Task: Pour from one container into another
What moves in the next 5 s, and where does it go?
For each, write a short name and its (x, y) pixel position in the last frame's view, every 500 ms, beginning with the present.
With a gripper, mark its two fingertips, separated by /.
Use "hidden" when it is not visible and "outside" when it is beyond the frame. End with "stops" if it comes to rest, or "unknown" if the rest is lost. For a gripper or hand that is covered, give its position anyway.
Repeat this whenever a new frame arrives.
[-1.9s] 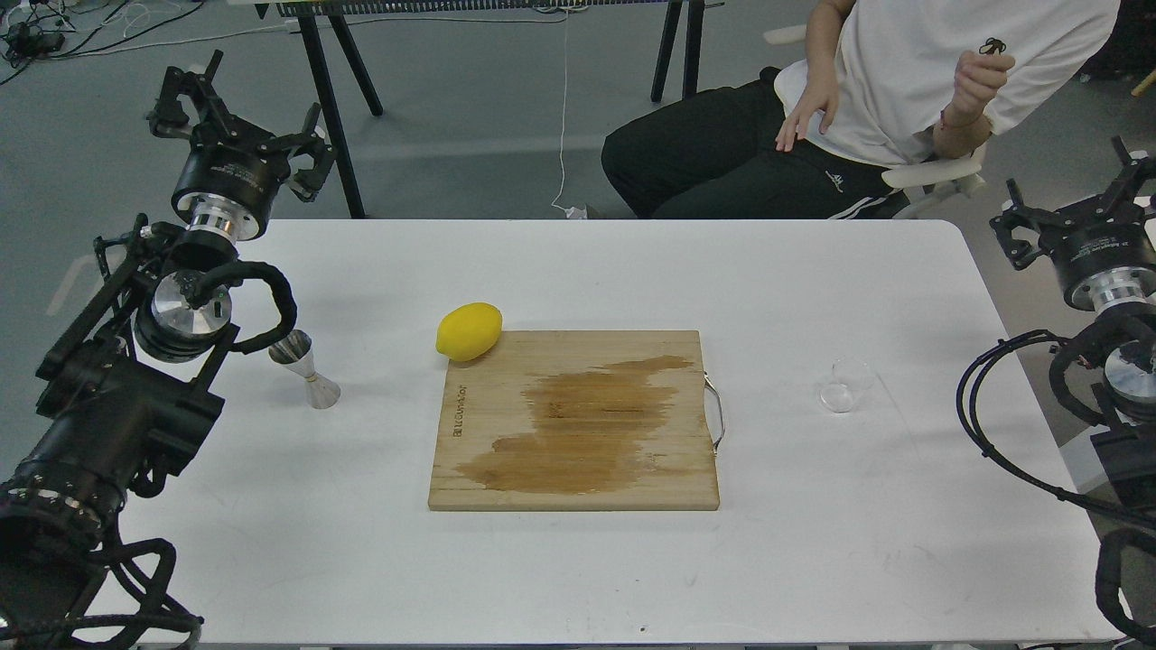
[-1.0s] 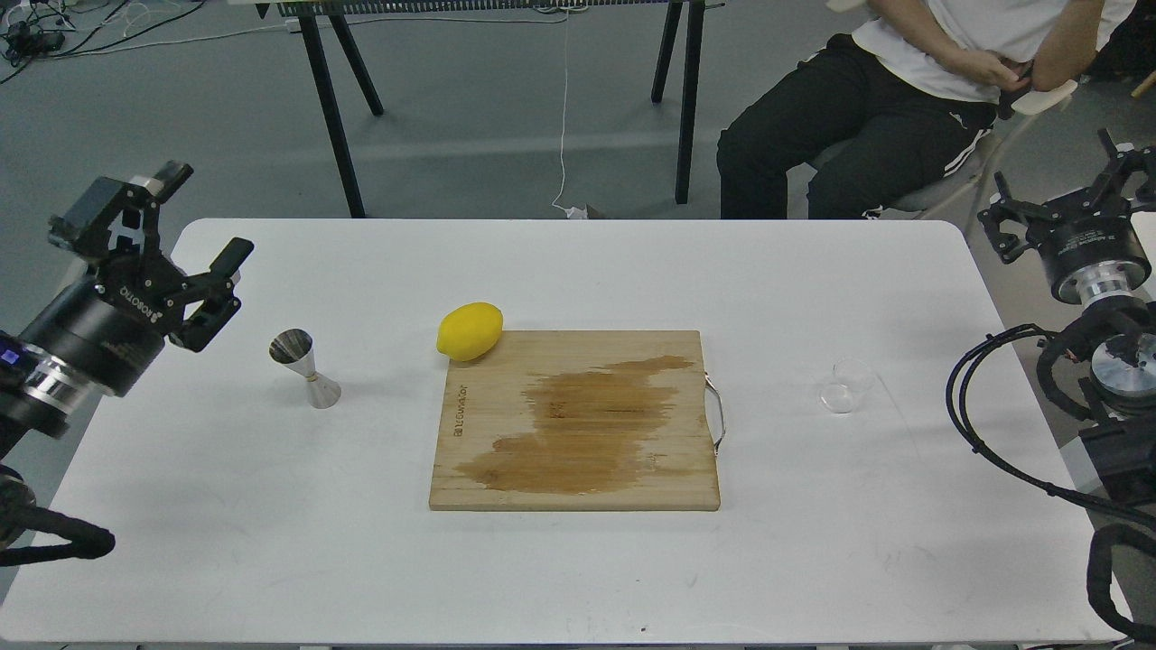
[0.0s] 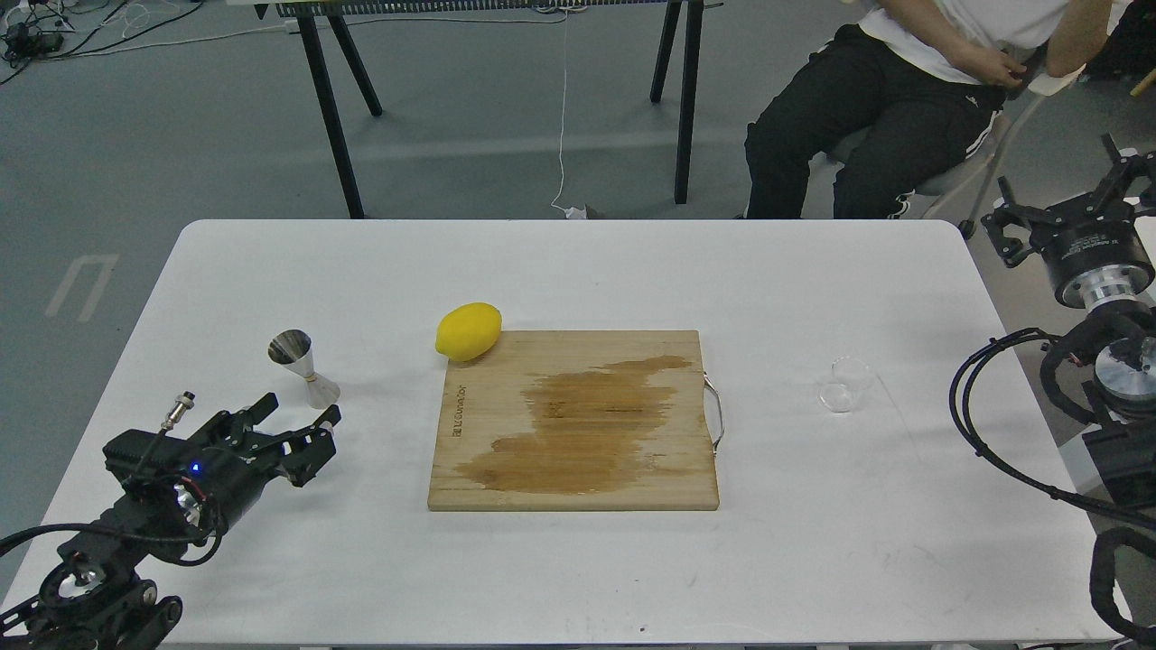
steel jigger: (305, 368) (305, 368) (309, 357) (364, 289) (566, 253) (578, 302) (589, 352) (592, 370) (592, 379) stops
robot's left gripper: (324, 407)/(265, 396) (331, 376)/(287, 370) (316, 367)/(307, 366) (352, 269)/(345, 267) (578, 257)/(573, 254) (607, 352)/(601, 347) (596, 370)/(581, 359) (601, 375)/(577, 357) (636, 373)/(582, 330) (653, 236)/(591, 190) outside/(474, 44)
robot's right gripper: (1097, 147)/(1002, 184) (1104, 144)/(1008, 180) (1107, 145)/(1010, 181) (1118, 142)/(1020, 179) (1142, 153)/(1043, 190) outside/(1058, 200) outside/(1059, 201) outside/(1059, 201) outside/(1065, 199) outside/(1093, 190) outside/(1108, 230)

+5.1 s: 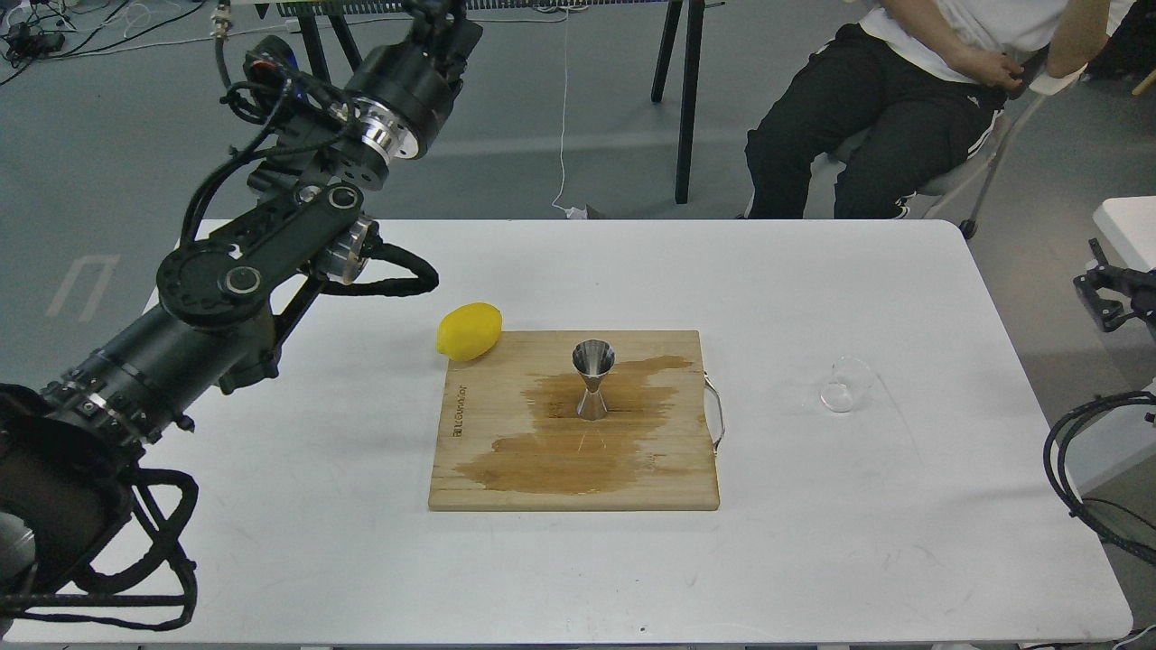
small clear glass cup: (842, 386) (842, 386) (842, 386) (842, 386) (842, 386) (841, 385) (823, 365) (713, 294) (617, 291) (602, 307) (599, 314)
robot's left gripper: outside/(455, 36) (266, 27)/(349, 83) (256, 49)/(339, 102) (232, 50)/(317, 103) (233, 48)/(318, 101) (228, 45)/(314, 98) (225, 44)/(310, 97) (221, 44)/(307, 98) (180, 41)/(269, 96) stops
robot's right gripper: outside/(1093, 250) (1095, 364)/(1003, 392) (994, 415)/(915, 432) (907, 403)/(838, 418) (867, 393)/(808, 406) (853, 384)/(820, 391) (839, 364)/(811, 371) (728, 278)/(705, 301) (621, 277)/(611, 308) (611, 287)/(609, 316) (601, 299)/(603, 326)

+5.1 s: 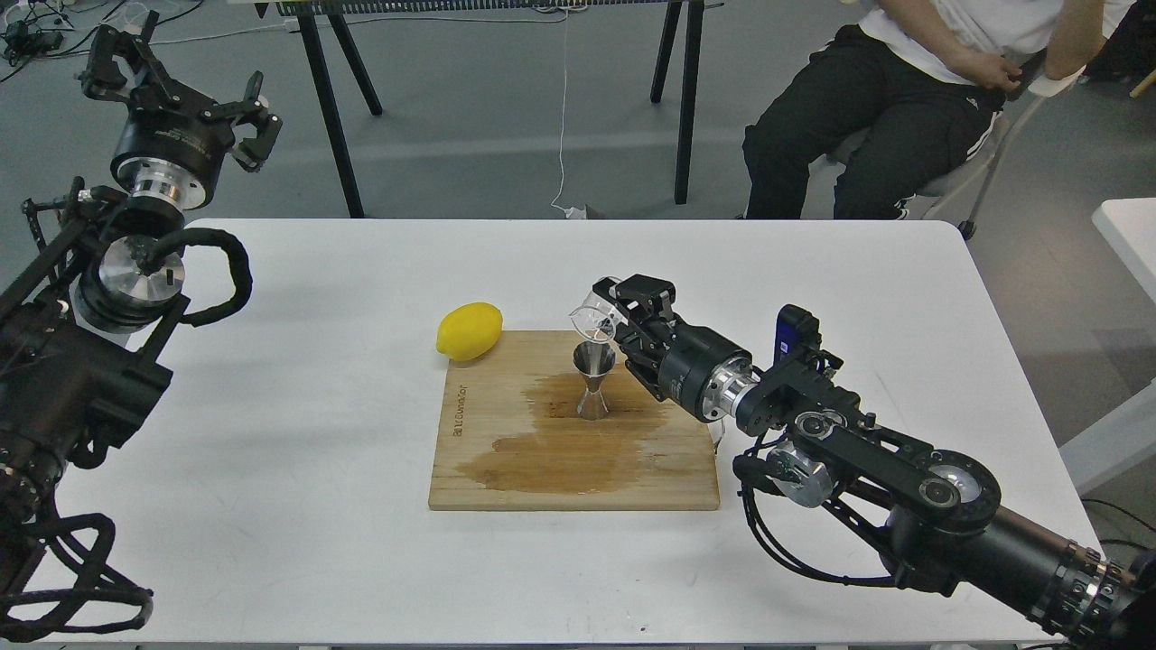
small clear glass cup: (598, 316) (602, 311) (599, 313) (599, 308) (613, 293) (696, 270) (819, 283) (894, 348) (877, 380) stops
robot's right gripper: (601, 297)/(605, 324) (599, 309)/(608, 331) (594, 310)/(606, 331) (597, 304)/(611, 319) (587, 307)/(606, 312) (701, 234)/(701, 261) (858, 275)/(832, 296) (895, 351)/(862, 361) (890, 378)/(851, 389) (896, 377)/(844, 391) (905, 370)/(839, 389)

